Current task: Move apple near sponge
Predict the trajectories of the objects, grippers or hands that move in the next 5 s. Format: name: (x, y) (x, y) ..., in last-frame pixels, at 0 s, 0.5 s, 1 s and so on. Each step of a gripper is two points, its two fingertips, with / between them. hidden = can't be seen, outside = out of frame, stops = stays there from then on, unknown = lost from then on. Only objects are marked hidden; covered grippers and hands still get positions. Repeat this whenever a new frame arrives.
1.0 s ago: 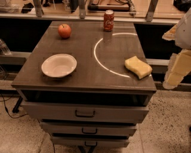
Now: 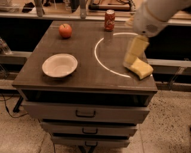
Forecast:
red apple: (64, 31) (64, 31) (64, 31) (64, 31) (64, 31) (64, 31) (64, 31) (64, 31) (64, 31) (68, 30) (75, 28)
robot gripper with yellow fingers: (126, 65)/(126, 24) (97, 54)/(97, 14) (85, 50)/(86, 11) (78, 45)/(82, 11) (70, 42)/(78, 16) (66, 40)/(73, 21) (61, 38)/(69, 22) (57, 37)/(65, 23) (54, 36)/(62, 25) (61, 32)/(66, 25) (68, 30)/(73, 22)

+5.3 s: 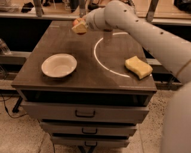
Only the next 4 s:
red apple: (80, 26) (100, 33) (115, 42) (120, 48) (122, 50) stops
robot gripper with yellow fingers: (73, 29)/(78, 20) (93, 36)/(98, 27) (108, 45)/(112, 35) (113, 50)/(118, 41) (115, 53)/(120, 43) (114, 55)/(120, 44) (117, 55)/(125, 45) (130, 45)/(138, 39) (151, 17)/(158, 13)

